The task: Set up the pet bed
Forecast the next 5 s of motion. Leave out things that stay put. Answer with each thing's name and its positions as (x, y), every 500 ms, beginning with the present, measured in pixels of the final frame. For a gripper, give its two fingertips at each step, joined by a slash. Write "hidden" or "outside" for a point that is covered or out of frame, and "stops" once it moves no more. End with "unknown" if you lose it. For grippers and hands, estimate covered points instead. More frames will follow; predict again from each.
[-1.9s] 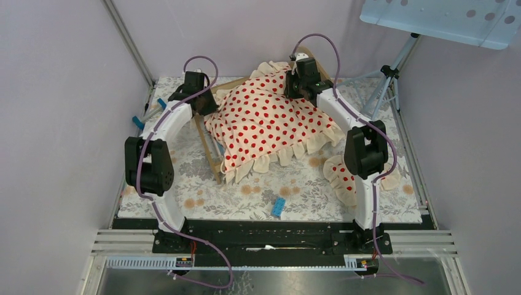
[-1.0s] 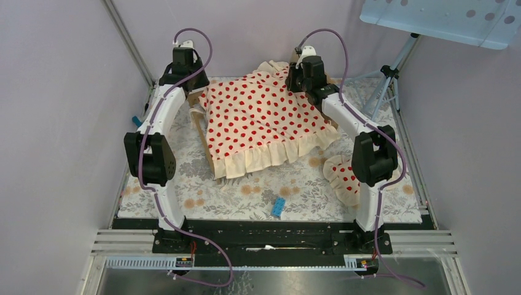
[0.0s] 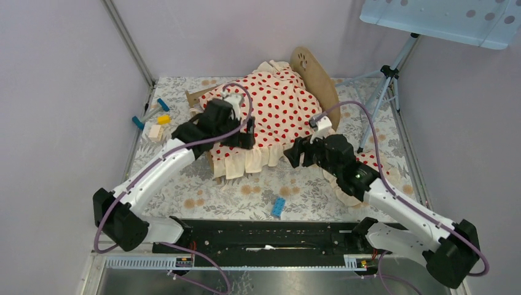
red-dotted ruffled mattress cushion: (265, 118) (265, 118) (265, 117) (267, 116) (267, 116) (267, 115) (266, 114) (262, 108) stops
robot's left gripper: (230, 136)/(253, 140) (224, 156)/(248, 165) (224, 159)/(235, 163) (236, 153)/(239, 154) (242, 150)/(244, 151) (234, 147)/(236, 147) (226, 148)/(228, 148) (219, 143)/(221, 143) stops
robot's right gripper: (284, 151)/(299, 145) (294, 161)/(309, 155) (295, 164)/(310, 158) (297, 166)/(312, 161) (286, 177)/(296, 169) (247, 197)/(258, 184) (222, 178)/(234, 166) (217, 167)/(230, 156) (225, 165)/(231, 160) (230, 175)/(239, 166) (213, 169)/(218, 163)

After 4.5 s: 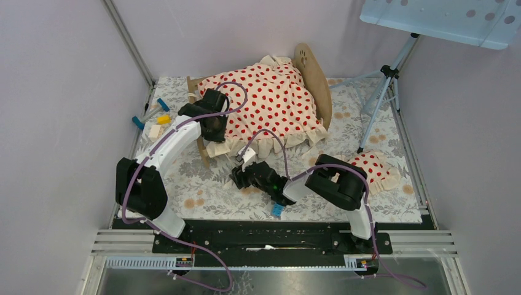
robot's left gripper: (219, 141)/(221, 142) (220, 141)/(223, 142) (220, 141)/(223, 142) (221, 139)/(224, 140) (221, 136)/(224, 136) (224, 140)/(227, 141) (225, 141)/(227, 141) (218, 146)/(231, 148) (215, 151)/(230, 153) (212, 150)/(230, 152) (204, 146)/(226, 148)
robot's right gripper: (230, 175)/(238, 167) (213, 169)/(218, 162) (215, 164)/(223, 156) (214, 163)/(224, 156) (216, 158)/(216, 157) (224, 171)/(224, 171) (235, 185)/(235, 185) (236, 196)/(236, 196) (241, 199)/(241, 199) (243, 203)/(246, 199) (232, 182)/(242, 176)

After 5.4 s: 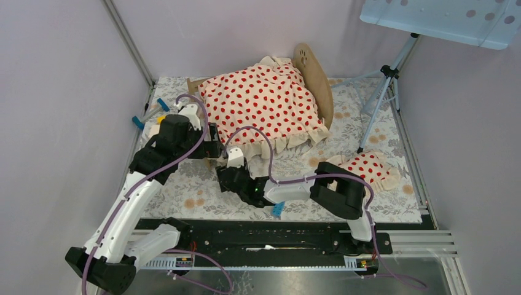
robot's left gripper: (199, 146)/(223, 146) (198, 147)/(223, 147) (196, 152)/(220, 149) (195, 165)/(217, 157) (205, 183)/(218, 176) (217, 187)/(223, 182) (223, 190)/(229, 185) (225, 187)/(231, 182) (221, 186)/(228, 180) (228, 185)/(234, 179) (227, 186)/(233, 180)
robot's right gripper: (221, 177)/(236, 172) (226, 177)/(233, 175) (236, 186)/(236, 186) (239, 200)/(239, 200) stops

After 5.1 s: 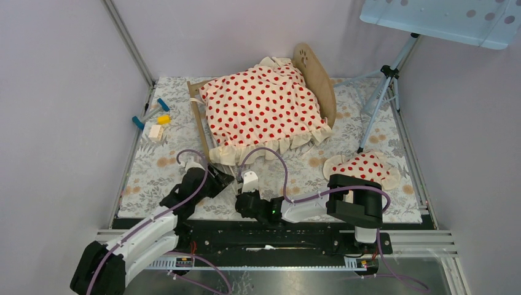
robot's left gripper: (226, 184)/(233, 177) (226, 184)/(233, 178) (229, 187)/(234, 183) (233, 189)/(234, 189) (232, 189)/(232, 188) (230, 189)/(230, 189) (228, 186)/(228, 186) (234, 181)/(234, 181) (236, 179)/(244, 171) (235, 184)/(246, 175) (228, 181)/(241, 174)
robot's right gripper: (240, 203)/(240, 203) (240, 203)/(240, 203) (240, 203)/(240, 203) (240, 203)/(240, 203) (241, 206)/(244, 204) (246, 209)/(255, 204) (248, 205)/(257, 200) (255, 201)/(266, 195) (260, 200)/(272, 195) (264, 198)/(276, 193) (258, 204)/(268, 195)

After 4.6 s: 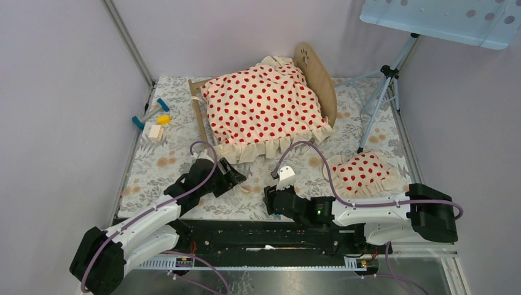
robot's left gripper: (233, 186)/(245, 178) (224, 177)/(236, 171) (226, 195)/(234, 192) (230, 194)/(239, 192) (233, 195)/(240, 194) (233, 194)/(234, 194) (228, 187)/(228, 187) (222, 180)/(223, 180) stops
robot's right gripper: (264, 198)/(276, 192) (254, 208)/(263, 198) (259, 199)/(266, 189) (268, 196)/(276, 187) (272, 197)/(281, 189) (275, 196)/(284, 188) (266, 202)/(274, 189) (245, 203)/(249, 190) (224, 194)/(225, 181) (224, 188)/(225, 176) (222, 183)/(222, 174)

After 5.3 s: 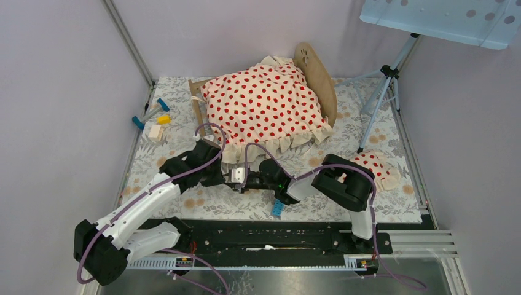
robot's left gripper: (223, 180)/(223, 180) (220, 180)/(225, 179) (216, 167)/(231, 164) (214, 171)/(226, 168) (219, 165)/(228, 164) (225, 168)/(231, 169) (225, 168)/(233, 170) (223, 166)/(232, 168) (228, 168)/(229, 168) (225, 172)/(226, 172) (224, 173)/(224, 173)
robot's right gripper: (222, 182)/(222, 175) (222, 177)/(222, 177) (227, 168)/(227, 168) (224, 158)/(224, 158) (230, 167)/(230, 167) (231, 161)/(231, 161) (229, 161)/(229, 161) (229, 162)/(229, 162) (230, 162)/(231, 162) (236, 165)/(240, 164) (227, 166)/(234, 165)

